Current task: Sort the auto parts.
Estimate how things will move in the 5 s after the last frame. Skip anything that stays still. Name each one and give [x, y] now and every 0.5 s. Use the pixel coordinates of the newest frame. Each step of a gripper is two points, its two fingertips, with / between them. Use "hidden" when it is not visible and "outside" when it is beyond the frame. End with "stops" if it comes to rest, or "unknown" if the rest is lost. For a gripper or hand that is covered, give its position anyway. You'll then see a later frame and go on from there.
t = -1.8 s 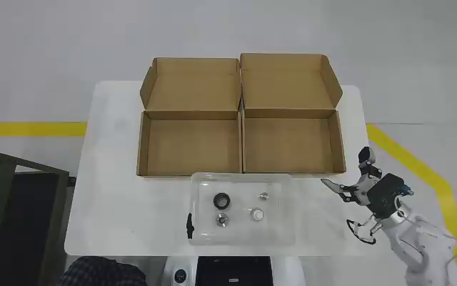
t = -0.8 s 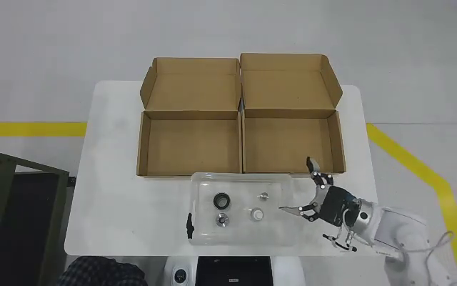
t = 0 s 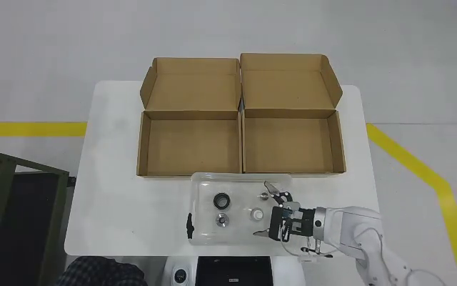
white spray bottle: [257, 214] [257, 214] [257, 214] [261, 206] [269, 188] [277, 169] [276, 154] [268, 138] [263, 128] stops
robot's right gripper: [255, 237]/[262, 185] [253, 238]/[259, 189] [251, 225]/[252, 207] [250, 221]/[251, 205] [260, 192]/[264, 175] [271, 175]/[273, 159] [272, 161]/[277, 145] [260, 142]/[267, 130] [256, 130]/[263, 119] [253, 131]/[261, 121] [250, 139]/[265, 117]

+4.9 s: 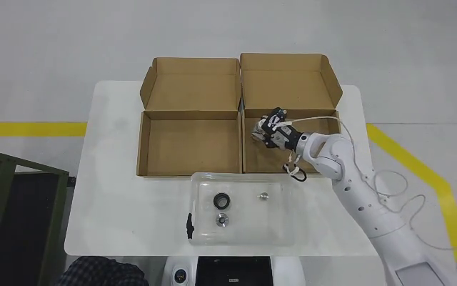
small glass bottle with silver cap: [264, 197] [264, 197] [264, 197] [264, 197] [264, 197] [264, 197] [264, 197] [263, 197] [257, 197] [252, 198] [262, 182]
robot's right gripper: [251, 136]/[262, 120] [253, 148]/[274, 108] [255, 190]/[271, 139] [262, 224]/[268, 172] [263, 233]/[263, 185] [262, 229]/[263, 183] [260, 216]/[261, 184] [260, 201]/[260, 192] [253, 201]/[254, 193] [247, 203]/[248, 194] [259, 186]/[261, 177]

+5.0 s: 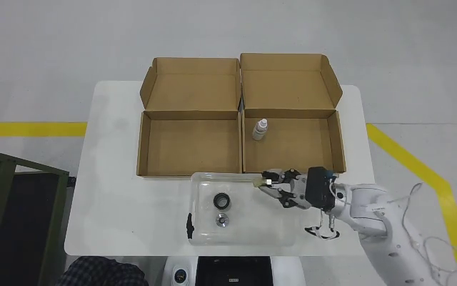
small glass bottle with silver cap: [262, 182] [273, 170] [274, 162] [271, 156] [275, 152] hidden hidden hidden [271, 144] stops
robot's right gripper: [259, 186]/[261, 177] [273, 171]/[275, 161] [271, 165]/[274, 155] [265, 160]/[268, 151] [267, 152]/[271, 145] [267, 147]/[269, 141] [267, 149]/[269, 143] [265, 152]/[275, 131] [264, 164]/[275, 137] [238, 208]/[245, 169] [224, 216]/[229, 176]

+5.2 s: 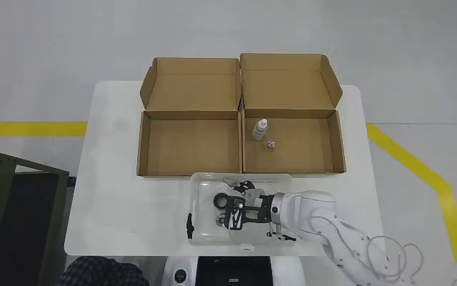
black cylindrical sleeve: [222, 201] [222, 199] [223, 196] [223, 195] [223, 195] [217, 196] [223, 189] [243, 175] [240, 169] [237, 163] [232, 155]
robot's right gripper: [221, 218]/[226, 179] [219, 218]/[222, 182] [216, 214]/[219, 182] [217, 210]/[220, 180] [217, 210]/[219, 183] [213, 208]/[214, 188] [218, 202]/[221, 179] [237, 188]/[242, 164] [245, 179]/[251, 156] [238, 173]/[246, 151] [223, 166]/[232, 146]

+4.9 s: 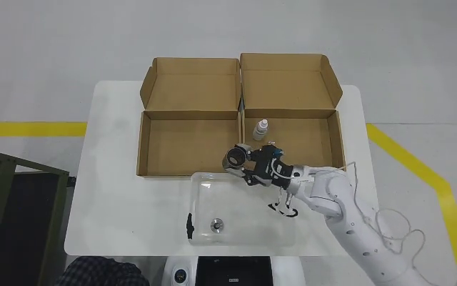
black cylindrical sleeve: [234, 159] [226, 144] [219, 131] [217, 131] [218, 133] [219, 134] stops
robot's right gripper: [226, 169]/[234, 149] [216, 151]/[224, 133] [211, 140]/[221, 124] [209, 139]/[219, 123] [210, 138]/[219, 123] [207, 148]/[224, 119] [198, 155]/[214, 120] [200, 196]/[209, 154] [212, 227]/[216, 181] [222, 237]/[221, 197] [223, 237]/[221, 200]

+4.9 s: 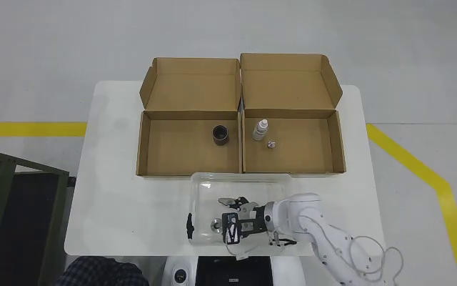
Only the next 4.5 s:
silver metal bushing: [217, 225] [216, 223] [216, 220] [215, 216] [216, 203] [228, 185] [239, 170] [241, 164] [233, 159] [221, 153]
robot's right gripper: [224, 237]/[222, 200] [218, 237]/[215, 203] [214, 232]/[212, 209] [210, 224]/[209, 210] [211, 214]/[211, 198] [223, 193]/[225, 176] [234, 179]/[237, 162] [235, 173]/[239, 157] [225, 167]/[230, 152] [213, 160]/[217, 146]

